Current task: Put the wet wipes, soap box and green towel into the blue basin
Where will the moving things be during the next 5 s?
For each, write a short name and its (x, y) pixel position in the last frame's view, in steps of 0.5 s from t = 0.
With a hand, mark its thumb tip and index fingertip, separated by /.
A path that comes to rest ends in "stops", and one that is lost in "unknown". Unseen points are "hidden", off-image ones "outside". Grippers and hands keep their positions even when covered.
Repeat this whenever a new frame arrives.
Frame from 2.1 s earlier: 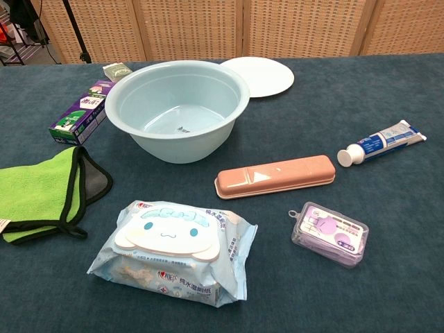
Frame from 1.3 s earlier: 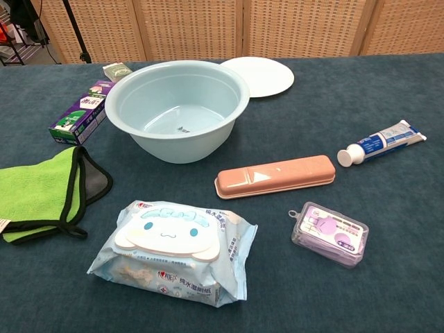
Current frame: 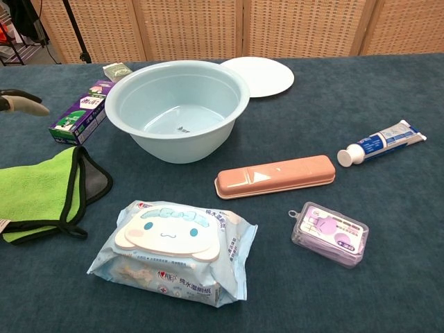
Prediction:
light blue wet wipes pack: (173, 251) (173, 251) (173, 251) (173, 251) (173, 251) (173, 251) (172, 247) (173, 222) (173, 177) (168, 113) (154, 53)
left robot hand: (0, 205)/(49, 113) (37, 225)/(100, 130) (80, 247)/(148, 156) (106, 267)/(173, 176) (139, 283)/(201, 196) (160, 289)/(216, 205) (165, 282)/(210, 207) (171, 253)/(205, 180) (174, 208)/(198, 132) (169, 144)/(187, 65) (157, 81)/(171, 8)

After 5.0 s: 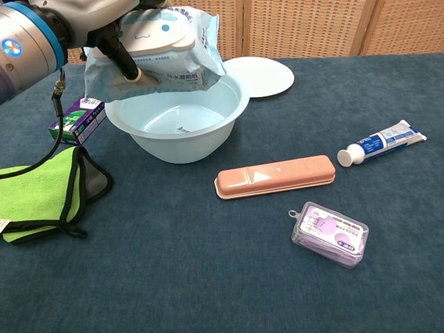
light blue wet wipes pack: (154, 53) (160, 61) (164, 91) (168, 112) stops
left robot hand: (157, 81)/(171, 8) (163, 85)/(171, 20) (165, 107)/(184, 52) (153, 110)/(174, 52) (123, 111)/(152, 50) (44, 104)/(85, 37) (5, 123)/(47, 53) outside outside outside outside
right robot hand: outside outside outside outside outside outside outside outside outside (443, 260)/(423, 150) (443, 272)/(394, 160)

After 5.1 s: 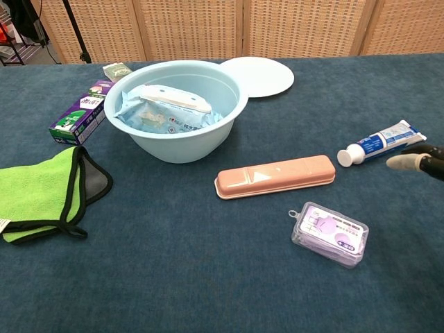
clear purple soap box: (330, 234) (330, 234) (330, 234) (330, 234) (330, 234) (330, 234) (330, 234) (332, 238) (334, 244) (338, 240) (345, 225)
right robot hand: (443, 275)/(387, 163) (423, 284)/(360, 177) (401, 285)/(344, 182) (386, 286)/(333, 189) (373, 283)/(324, 191) (367, 282)/(320, 193) (363, 282)/(318, 198) (359, 280)/(320, 207) (357, 278)/(325, 217) (361, 273)/(331, 216) (369, 256)/(337, 201)

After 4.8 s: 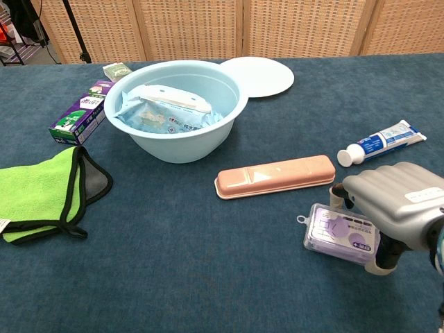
clear purple soap box: (341, 234) (351, 203) (346, 165) (314, 135) (299, 103) (253, 101) (199, 119) (164, 117) (159, 112) (167, 118) (174, 123)
right robot hand: (366, 267)/(335, 210) (375, 233)/(343, 180) (369, 194)/(339, 144) (339, 162)/(310, 114) (321, 125)/(297, 82) (275, 124)/(250, 80) (218, 143)/(196, 99) (185, 138)/(159, 96) (182, 134)/(155, 92) (182, 128)/(147, 71) (223, 108)/(183, 37)

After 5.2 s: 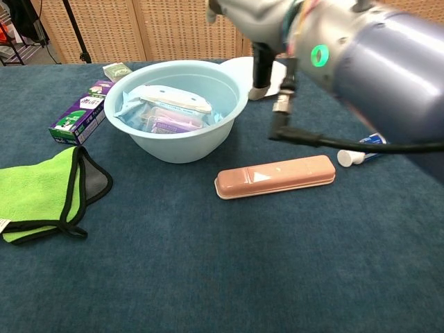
green towel with black trim: (47, 194) (47, 194) (47, 194) (47, 194) (47, 194) (47, 194) (47, 194) (47, 194) (47, 194) (47, 194) (52, 149)
left robot hand: outside outside outside (0, 229)/(10, 151) (0, 228)/(14, 151) (0, 204)/(22, 130) (0, 198)/(40, 129) (0, 205)/(44, 142) (3, 211)/(43, 160) (14, 201)/(37, 168) (24, 149)/(38, 118)
right robot hand: (250, 96)/(210, 22) (398, 118)/(363, 31) outside outside outside outside outside outside outside outside outside

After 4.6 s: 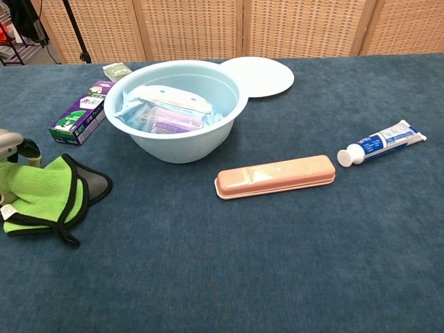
green towel with black trim: (46, 194) (54, 138) (71, 83) (107, 48) (141, 57) (163, 66) (185, 75) (205, 76) stops
left robot hand: (17, 197)/(35, 169) (26, 137)/(39, 106) (46, 80)/(50, 46) (85, 48)/(80, 12) (119, 59)/(116, 26) (139, 73)/(140, 32) (137, 75)/(144, 20) (104, 66)/(118, 3) (30, 105)/(53, 24) outside outside

